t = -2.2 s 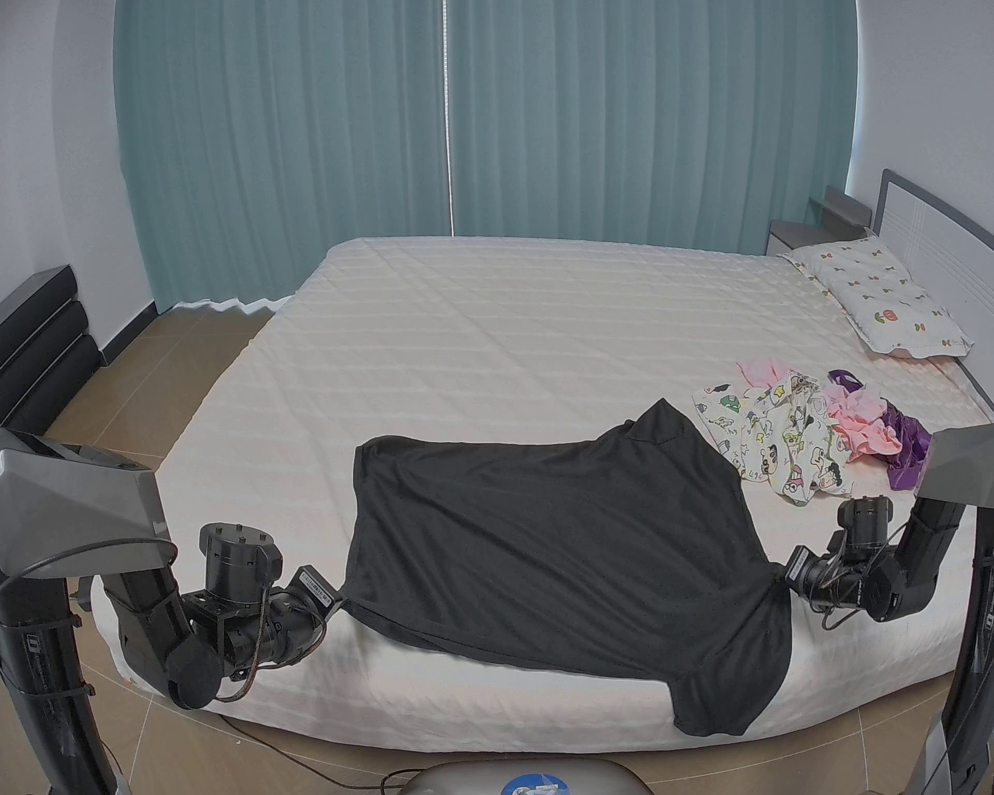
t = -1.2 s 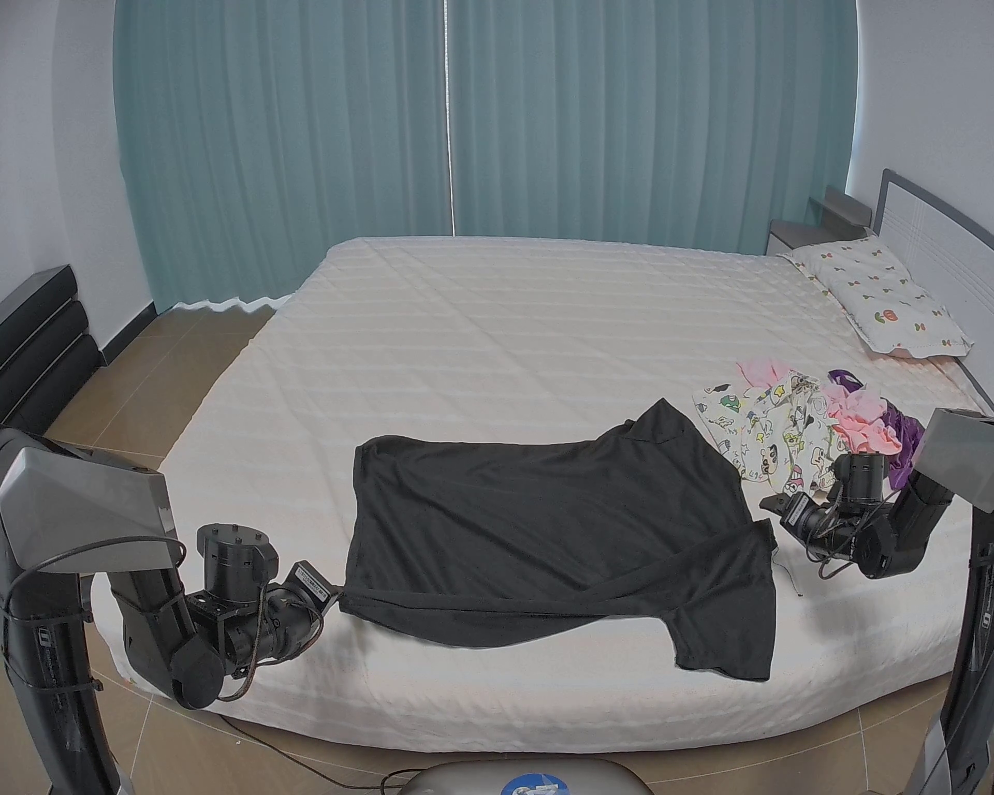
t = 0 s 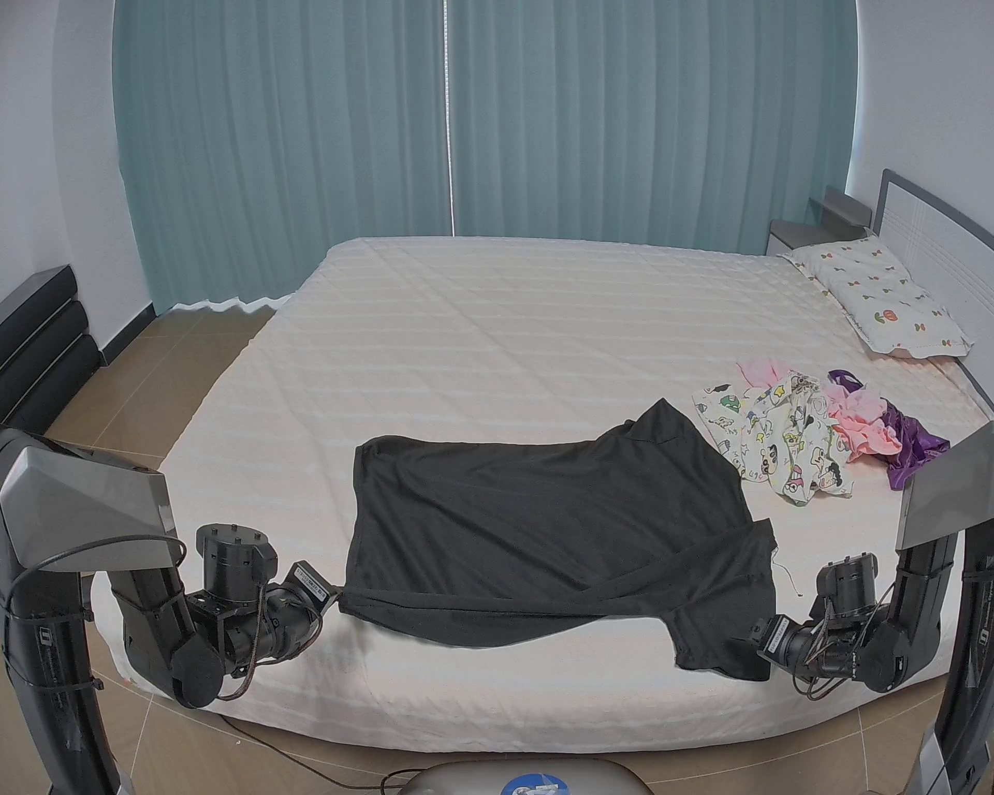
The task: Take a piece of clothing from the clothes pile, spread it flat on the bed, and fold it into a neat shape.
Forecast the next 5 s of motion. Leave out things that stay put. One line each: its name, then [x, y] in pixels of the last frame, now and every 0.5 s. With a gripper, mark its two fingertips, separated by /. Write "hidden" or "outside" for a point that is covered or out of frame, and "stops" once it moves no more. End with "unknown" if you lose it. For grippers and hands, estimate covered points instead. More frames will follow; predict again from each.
robot's left gripper: [337, 594]/[339, 591] [337, 594]/[339, 591] [335, 600]/[337, 597] [314, 610]/[317, 608] [301, 638]/[304, 636] [294, 649]/[297, 648] [284, 675]/[288, 674] [285, 623]/[289, 622] [295, 567]/[299, 565] [318, 532]/[322, 530] [326, 531]/[329, 529]
robot's right gripper: [734, 633]/[780, 661] [756, 654]/[760, 656] [782, 668]/[784, 670] [804, 658]/[806, 659] [817, 675]/[819, 677] [823, 704]/[825, 705] [825, 709]/[828, 709] [830, 624]/[832, 625] [829, 532]/[831, 534] [804, 525]/[807, 527] [779, 500]/[781, 502]

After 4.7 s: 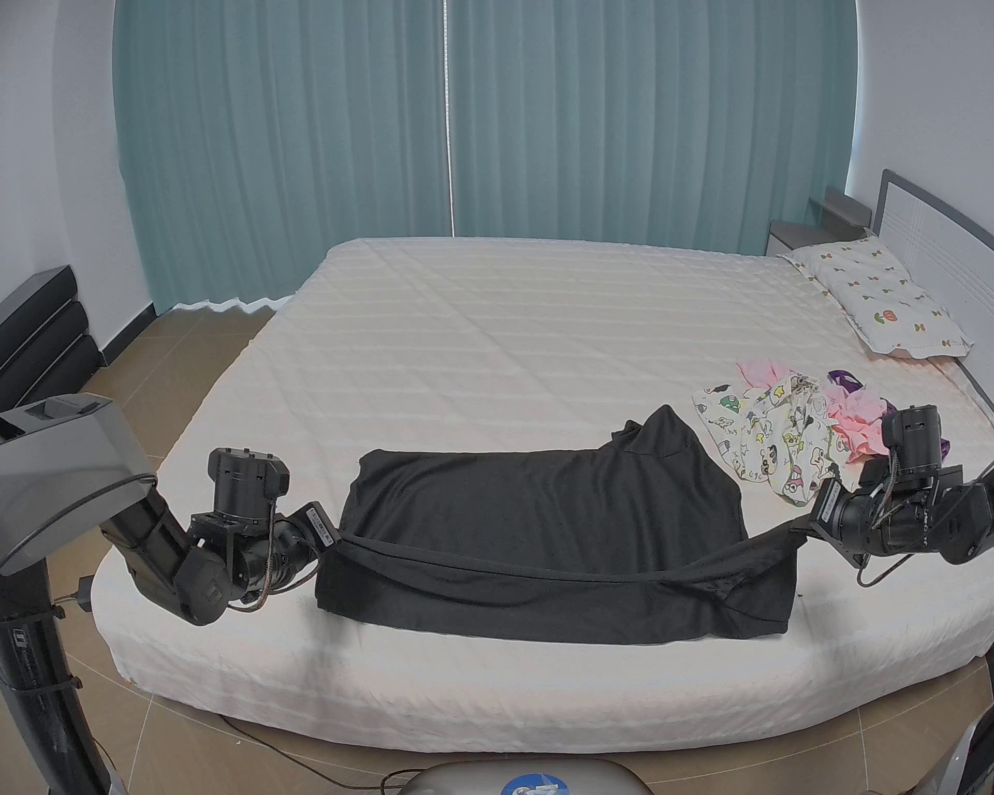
robot's left gripper: [323, 533]/[327, 531] [328, 531]/[331, 529] [330, 537]/[350, 521] [316, 564]/[362, 521] [314, 579]/[352, 524] [315, 588]/[353, 534] stops
robot's right gripper: [793, 520]/[796, 522] [770, 506]/[772, 508] [745, 496]/[759, 516] [740, 492]/[771, 545] [715, 518]/[743, 575] [706, 526]/[738, 578] [703, 527]/[736, 577] [720, 554]/[722, 557] [727, 546]/[729, 549] [734, 529]/[736, 532] [734, 526]/[737, 529]

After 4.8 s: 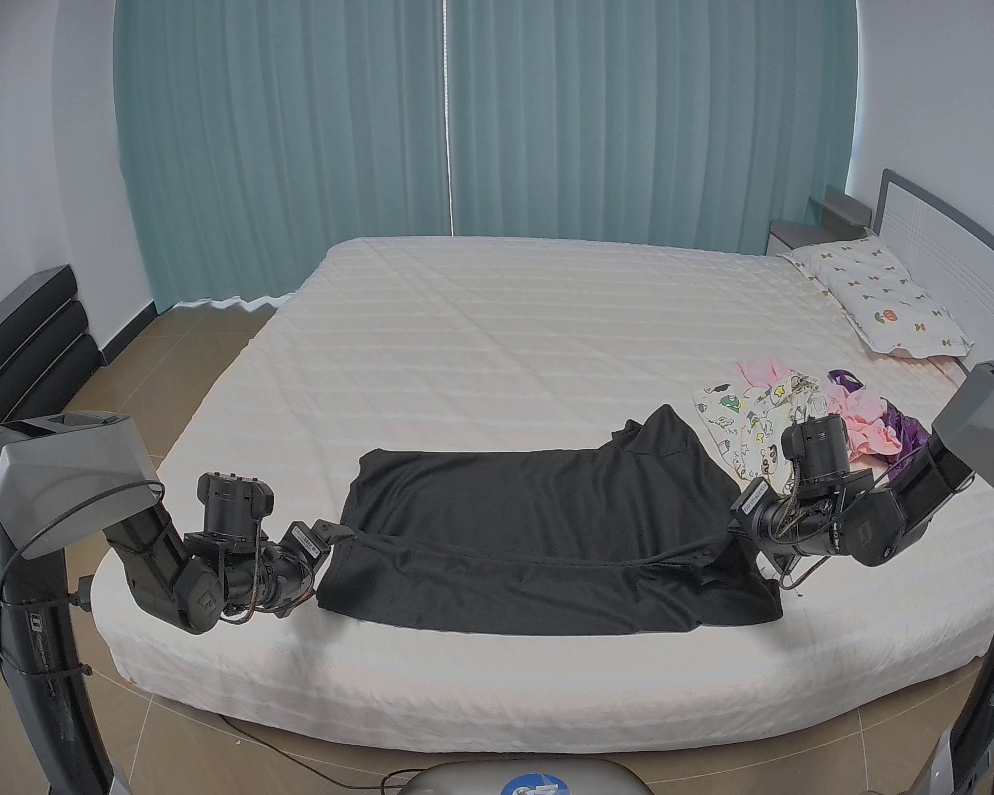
robot's left gripper: [315, 589]/[352, 535] [315, 589]/[352, 535] [315, 589]/[353, 535] [315, 589]/[352, 534] [315, 589]/[353, 535] [316, 588]/[353, 534] [316, 588]/[353, 534] [305, 570]/[340, 514] [320, 534]/[362, 487] [339, 535]/[392, 511] [344, 531]/[398, 509]
robot's right gripper: [734, 524]/[736, 527] [741, 535]/[744, 538] [722, 537]/[777, 584] [726, 528]/[774, 570] [716, 539]/[759, 574] [711, 552]/[754, 586] [738, 565]/[740, 567] [754, 563]/[756, 566] [734, 543]/[773, 584] [741, 536]/[778, 576] [740, 535]/[778, 575]

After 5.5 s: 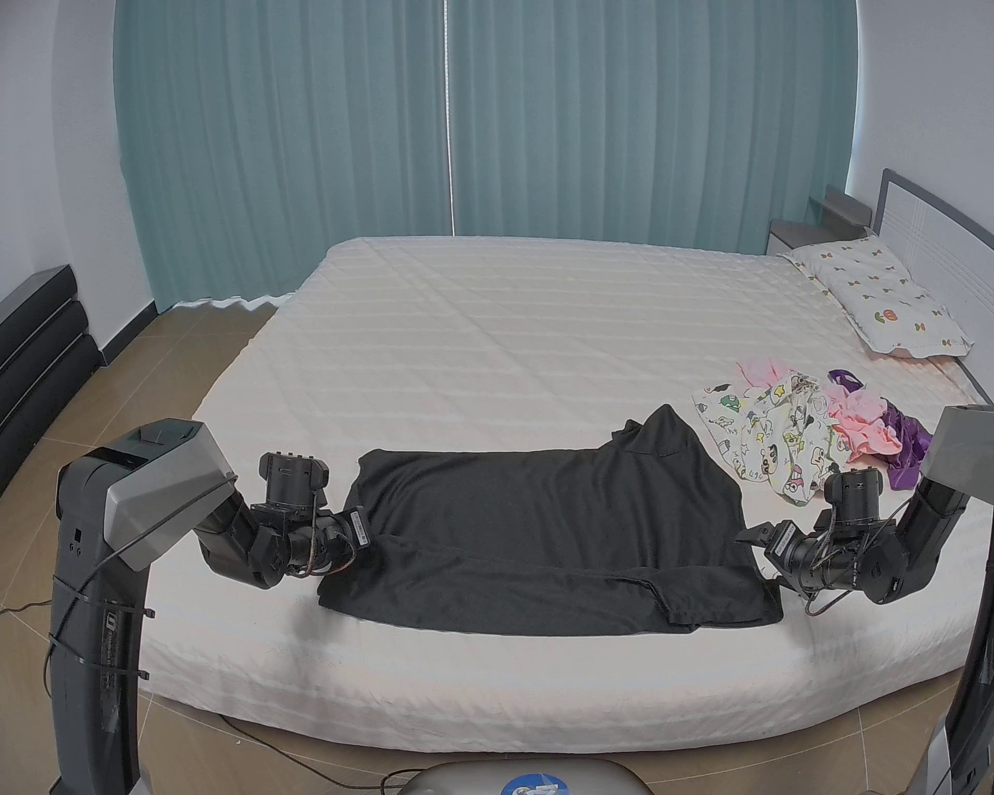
robot's left gripper: [357, 531]/[361, 530] [341, 534]/[344, 533] [342, 528]/[345, 527] [342, 529]/[346, 527] [342, 528]/[346, 526] [339, 526]/[342, 524] [337, 528]/[341, 526] [340, 536]/[344, 534] [321, 553]/[369, 527] [309, 551]/[358, 519] [311, 550]/[360, 519]
robot's right gripper: [742, 534]/[780, 574] [741, 529]/[779, 568] [715, 532]/[756, 559] [707, 551]/[745, 572] [735, 555]/[737, 556] [750, 529]/[752, 531] [750, 525]/[752, 526] [739, 535]/[740, 537] [721, 528]/[747, 553] [739, 507]/[768, 545] [742, 503]/[771, 541]

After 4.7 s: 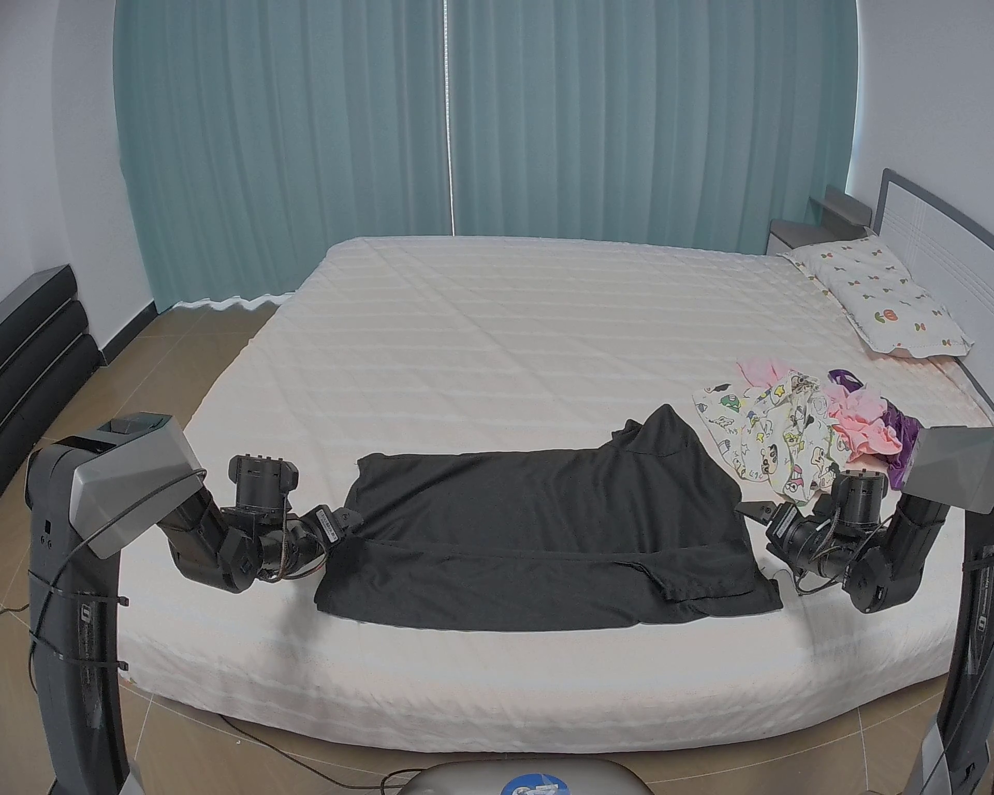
black T-shirt: [554, 537] [536, 538] [524, 547] [523, 564] [534, 565] [545, 567] [546, 574] [548, 590] stops
robot's left gripper: [310, 550]/[359, 519] [310, 549]/[359, 518] [295, 535]/[342, 501] [291, 523]/[338, 489] [285, 517]/[331, 482] [283, 510]/[326, 471] [289, 511]/[333, 472] [306, 490]/[350, 453] [327, 497]/[374, 465] [349, 499]/[360, 492] [337, 476]/[340, 473]
robot's right gripper: [741, 503]/[770, 541] [742, 503]/[771, 541] [740, 508]/[770, 545] [739, 509]/[768, 547] [739, 510]/[768, 548] [738, 510]/[768, 548] [738, 512]/[767, 550] [737, 512]/[767, 550] [736, 513]/[766, 551] [734, 512]/[764, 550] [715, 503]/[753, 540]

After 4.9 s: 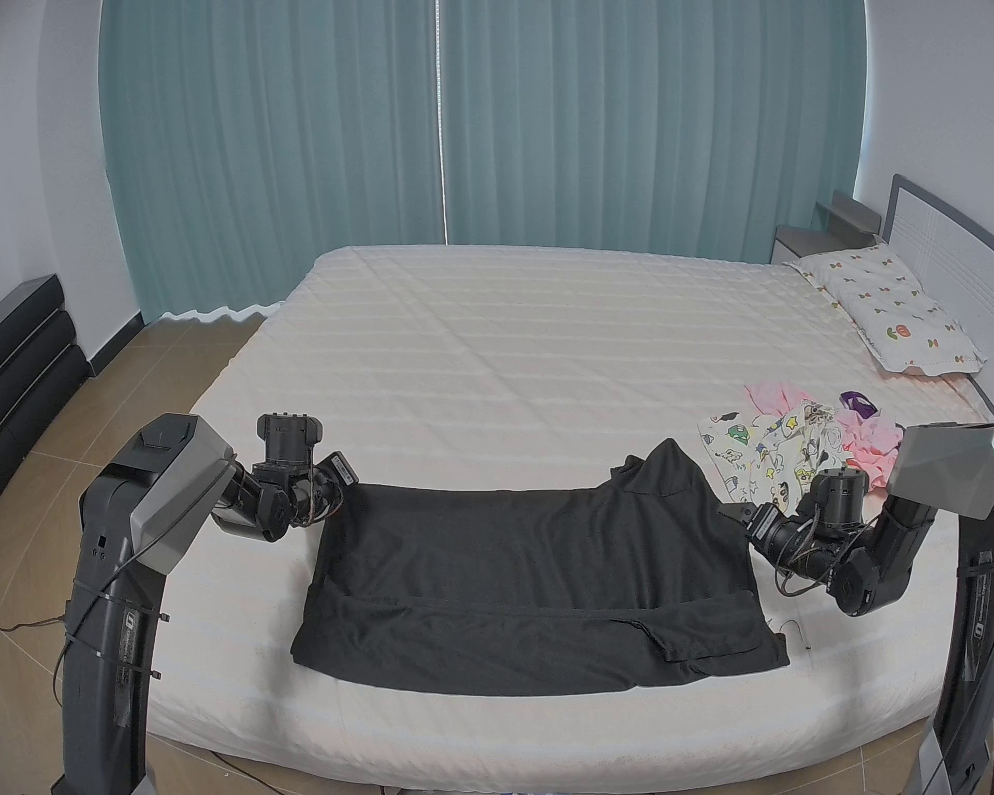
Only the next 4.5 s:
robot's left gripper: [340, 478]/[343, 476] [332, 482]/[335, 480] [333, 490]/[335, 487] [334, 493]/[337, 491] [334, 491]/[337, 489] [328, 473]/[331, 470] [319, 465]/[322, 463] [315, 456]/[318, 454] [318, 457]/[321, 455] [314, 469]/[317, 467]
robot's right gripper: [722, 504]/[757, 541] [694, 464]/[738, 496] [682, 459]/[729, 479] [674, 461]/[718, 480] [695, 470]/[698, 471] [702, 449]/[705, 450] [703, 440]/[705, 442] [712, 435]/[715, 437] [725, 440]/[727, 442] [730, 453]/[732, 455]

